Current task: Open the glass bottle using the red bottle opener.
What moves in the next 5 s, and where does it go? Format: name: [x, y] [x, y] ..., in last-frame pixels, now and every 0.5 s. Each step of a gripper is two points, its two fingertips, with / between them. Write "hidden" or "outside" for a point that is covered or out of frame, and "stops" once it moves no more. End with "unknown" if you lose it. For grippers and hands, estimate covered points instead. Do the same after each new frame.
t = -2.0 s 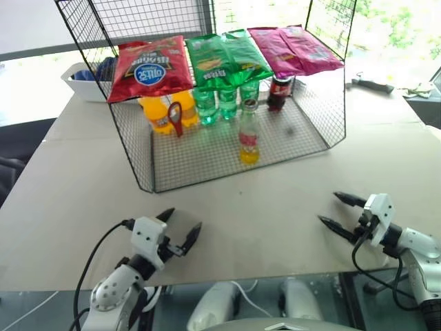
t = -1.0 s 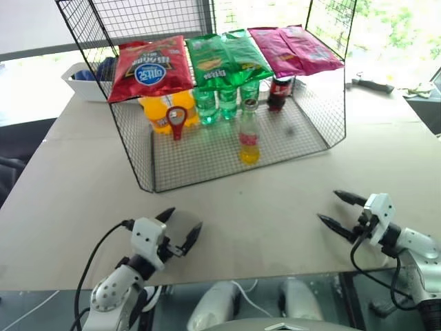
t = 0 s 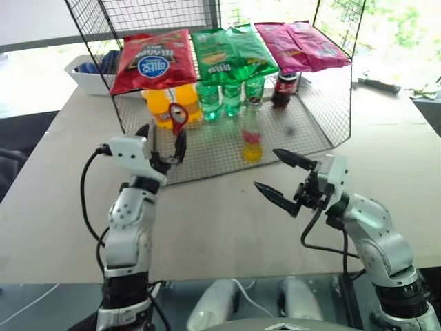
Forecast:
red bottle opener: [178, 119] [177, 115] [174, 116] [167, 117] [172, 114] [167, 111] [213, 137] [244, 153] [254, 159] [249, 157] [256, 161]
metal bottle cap: [254, 101] [252, 100] [249, 99] [245, 99] stops
left gripper: [148, 124]/[184, 128] [154, 118]/[182, 120] [158, 114]/[179, 114] [166, 110]/[172, 110] [174, 108]/[178, 108] [170, 102]/[174, 101] [218, 128]/[223, 128] [255, 144]/[258, 145] [265, 149]/[268, 151] [260, 148]/[264, 150] [267, 153]/[270, 155]
right gripper: [273, 150]/[254, 182] [273, 149]/[253, 180] [274, 147]/[253, 178] [275, 145]/[253, 177] [274, 148]/[252, 179] [274, 150]/[253, 180] [280, 159]/[259, 180] [265, 179]/[252, 199] [262, 179]/[252, 194] [257, 183]/[252, 188] [252, 172]/[244, 182]

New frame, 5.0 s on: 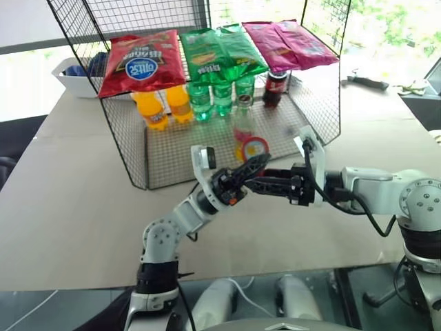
red bottle opener: [256, 161] [256, 161] [255, 160] [254, 160] [278, 151] [308, 139] [320, 134] [315, 137] [312, 140] [311, 142] [310, 143]
glass bottle with yellow drink: [244, 130] [244, 130] [244, 130] [244, 130] [245, 130] [245, 130] [245, 130] [244, 131] [247, 132] [247, 131] [240, 141]
metal bottle cap: [245, 99] [245, 99] [245, 99] [245, 99] [245, 99] [246, 99] [245, 99] [245, 99] [249, 100] [250, 99] [237, 106]
left gripper: [267, 153]/[270, 155] [267, 152]/[270, 154] [266, 152]/[270, 154] [265, 152]/[269, 154] [249, 146]/[260, 151] [228, 138]/[249, 148] [225, 123]/[252, 135] [236, 121]/[261, 132] [240, 125]/[265, 134] [239, 125]/[262, 134] [240, 134]/[265, 148]
right gripper: [252, 172]/[244, 182] [257, 177]/[248, 188] [257, 182]/[249, 192] [253, 183]/[247, 188] [278, 169]/[273, 174] [309, 152]/[304, 155] [322, 142]/[317, 146] [317, 145]/[312, 148] [315, 148]/[310, 152] stops

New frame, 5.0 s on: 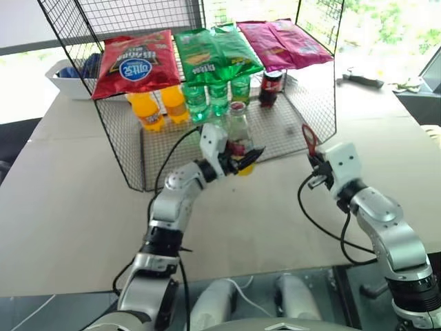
red bottle opener: [310, 143] [309, 143] [308, 143] [307, 142] [305, 137] [298, 137] [297, 137] [297, 138] [296, 138] [294, 139] [278, 142]
glass bottle with yellow drink: [240, 141] [226, 169] [226, 174] [225, 174] [227, 175] [229, 174] [227, 174] stops
metal bottle cap: [237, 106] [221, 138] [222, 147] [222, 148] [224, 148] [227, 148] [225, 147] [223, 147] [224, 147] [225, 149] [220, 152]
left gripper: [240, 134]/[265, 148] [227, 161]/[250, 176] [229, 160]/[254, 179] [233, 141]/[254, 168] [235, 143]/[256, 170] [229, 145]/[251, 161] [229, 143]/[251, 162] [231, 141]/[253, 165] [232, 141]/[252, 163] [234, 143]/[248, 158] [231, 145]/[245, 160]
right gripper: [313, 151]/[308, 154] [312, 152]/[307, 155] [311, 151]/[306, 154] [310, 150]/[305, 154] [308, 145]/[303, 148] [302, 145]/[298, 148] [302, 145]/[297, 148] [301, 146]/[297, 149] [300, 146]/[296, 149] [298, 147]/[294, 150] [283, 148]/[279, 152]

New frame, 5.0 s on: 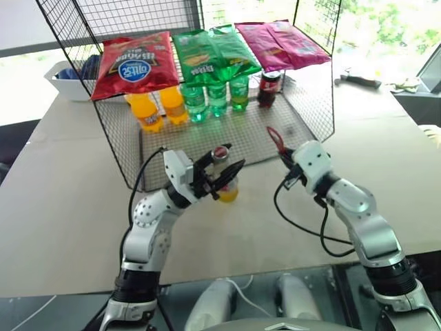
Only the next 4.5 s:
red bottle opener: [278, 142] [246, 149] [241, 145] [232, 151] [232, 151] [231, 150] [231, 147] [232, 136] [238, 123] [244, 122]
right gripper: [283, 148]/[279, 152] [255, 147]/[253, 152] [248, 137]/[247, 144] [242, 142]/[241, 149] [243, 144]/[242, 150] [242, 143]/[241, 150] [242, 137]/[242, 143] [244, 120]/[245, 127] [251, 108]/[250, 115] [257, 109]/[255, 116]

